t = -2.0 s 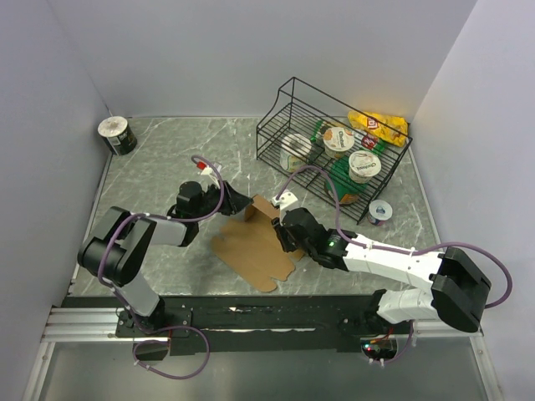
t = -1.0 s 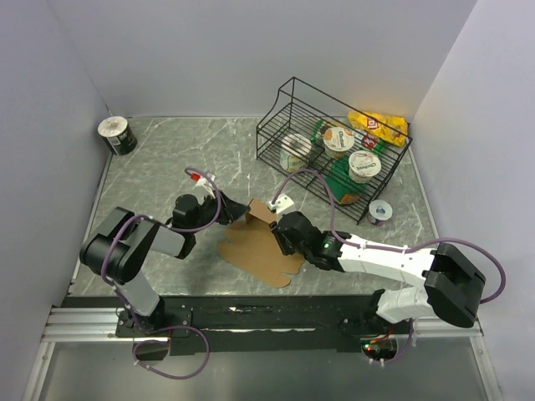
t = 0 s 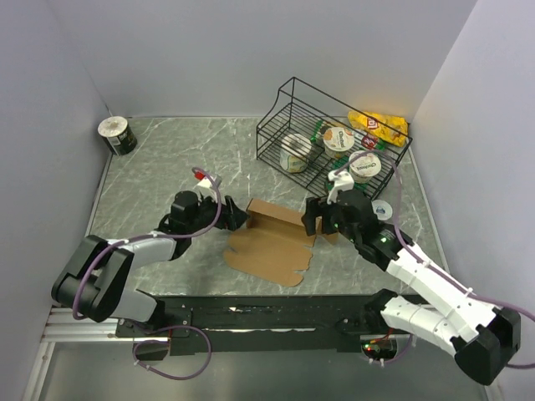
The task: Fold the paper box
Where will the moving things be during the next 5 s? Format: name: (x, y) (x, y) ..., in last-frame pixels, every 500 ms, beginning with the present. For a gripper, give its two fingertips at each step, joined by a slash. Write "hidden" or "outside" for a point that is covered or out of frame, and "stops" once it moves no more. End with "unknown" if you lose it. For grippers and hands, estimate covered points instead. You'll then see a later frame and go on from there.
robot's left gripper: (233, 209)/(249, 215) (241, 221)/(256, 228) (244, 216)/(257, 222) (248, 216)/(256, 221) (249, 217)/(254, 219) (251, 218)/(254, 220) (251, 219)/(255, 220) (252, 219)/(255, 221) (251, 219)/(254, 220) (248, 215)/(250, 215) (247, 215)/(248, 215)
robot's right gripper: (302, 218)/(328, 212) (312, 224)/(333, 226) (302, 219)/(319, 225) (299, 219)/(317, 225) (298, 215)/(315, 221) (295, 215)/(312, 221) (294, 212)/(307, 217) (297, 212)/(305, 215) (294, 208)/(309, 215) (309, 217)/(324, 222) (307, 226)/(324, 228)

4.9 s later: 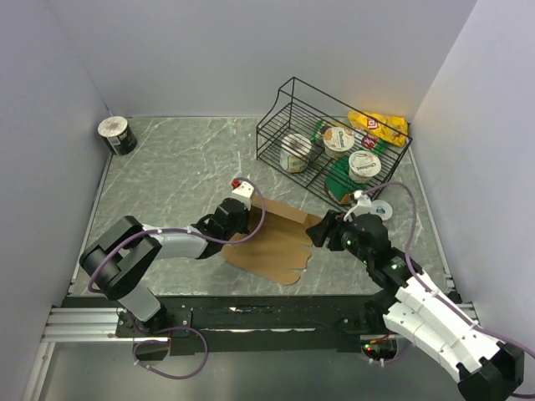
robot's right gripper: (307, 229)/(324, 231) (303, 245)/(319, 249) (304, 239)/(318, 244) (302, 231)/(313, 234) (301, 227)/(310, 229) (294, 223)/(302, 223) (289, 223)/(298, 222) (286, 237)/(305, 231) (302, 206)/(327, 202) (312, 216)/(334, 211) (313, 221)/(317, 220)

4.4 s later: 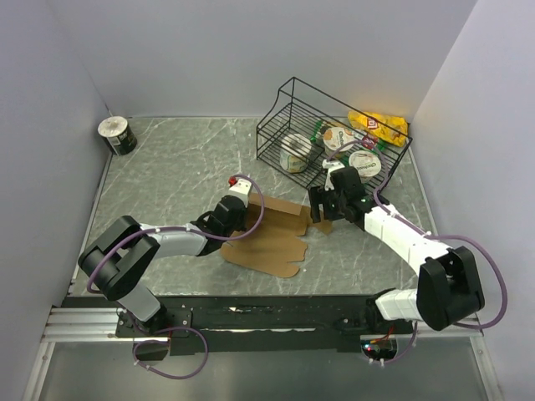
robot's right gripper: (312, 215)/(335, 210) (312, 221)/(318, 220) (309, 220)/(312, 220) (299, 222)/(301, 222) (291, 222)/(299, 221) (284, 219)/(301, 218) (301, 201)/(324, 200) (326, 208)/(346, 209) (321, 221)/(338, 219) (302, 230)/(318, 225) (292, 237)/(310, 231)

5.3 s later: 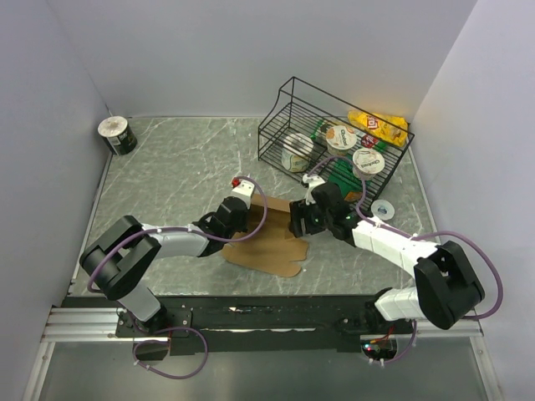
brown cardboard box: (267, 235) (268, 234) (270, 234) (273, 233) (278, 233) (281, 232) (281, 231) (274, 233) (270, 235) stops
robot's left gripper: (243, 213)/(244, 214) (243, 214)/(244, 214) (244, 214)/(245, 214) (245, 214)/(246, 215) (250, 218)/(251, 219) (252, 219)/(253, 220) (252, 219)/(253, 220) (250, 213)/(251, 213) (244, 209)/(255, 214) (235, 210)/(254, 219) (223, 208)/(242, 218)
robot's right gripper: (290, 228)/(309, 222) (287, 222)/(304, 217) (291, 219)/(303, 216) (298, 215)/(304, 215) (306, 212)/(310, 212) (310, 208)/(311, 208) (306, 207)/(314, 207) (296, 212)/(322, 209) (282, 213)/(308, 203) (278, 219)/(301, 203) (277, 218)/(297, 199)

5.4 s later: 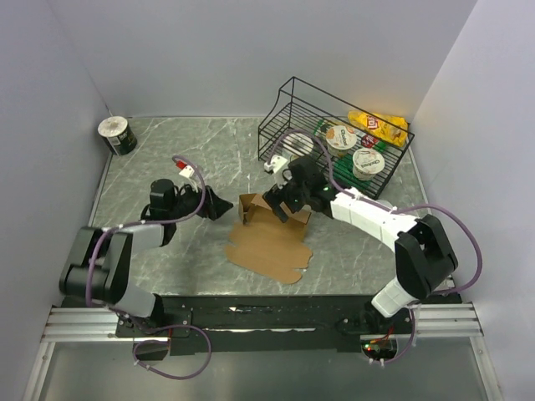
brown cardboard box: (271, 237) (271, 237) (272, 236) (272, 236) (271, 236) (271, 236) (271, 236) (271, 234) (271, 234) (276, 238) (281, 243)
robot's left gripper: (218, 197)/(232, 204) (222, 191)/(234, 197) (224, 196)/(236, 200) (238, 187)/(251, 193) (219, 181)/(235, 184) (230, 188)/(244, 191) (241, 205)/(252, 211) (238, 200)/(251, 208) (226, 173)/(241, 178) (245, 188)/(257, 194) (252, 203)/(260, 209)
robot's right gripper: (275, 212)/(292, 193) (275, 221)/(288, 204) stops

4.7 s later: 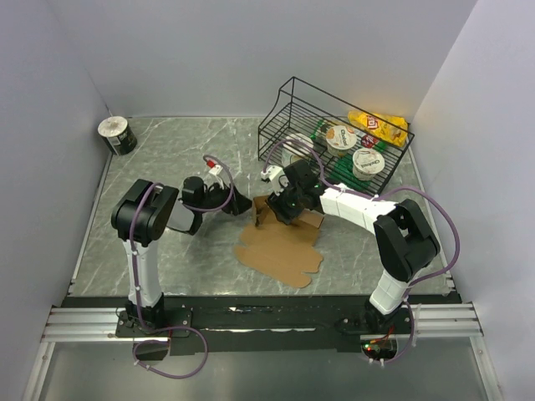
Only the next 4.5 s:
brown cardboard box: (281, 241) (282, 244) (282, 244) (282, 244) (283, 243) (285, 241) (285, 244) (279, 250) (275, 252) (274, 251)
robot's left gripper: (246, 198)/(256, 204) (254, 203)/(261, 209) (258, 209)/(263, 215) (264, 210)/(269, 216) (267, 204)/(275, 213) (263, 199)/(276, 210) (264, 201)/(276, 213) (255, 212)/(264, 222) (254, 211)/(262, 219) (259, 211)/(266, 220)
robot's right gripper: (278, 219)/(288, 207) (278, 219)/(288, 207) (278, 219)/(288, 207) (278, 219)/(288, 207) (281, 217)/(289, 207) (282, 215)/(291, 205) (281, 218)/(289, 207) (271, 226)/(277, 216) (275, 234)/(288, 216) (284, 239)/(299, 224)

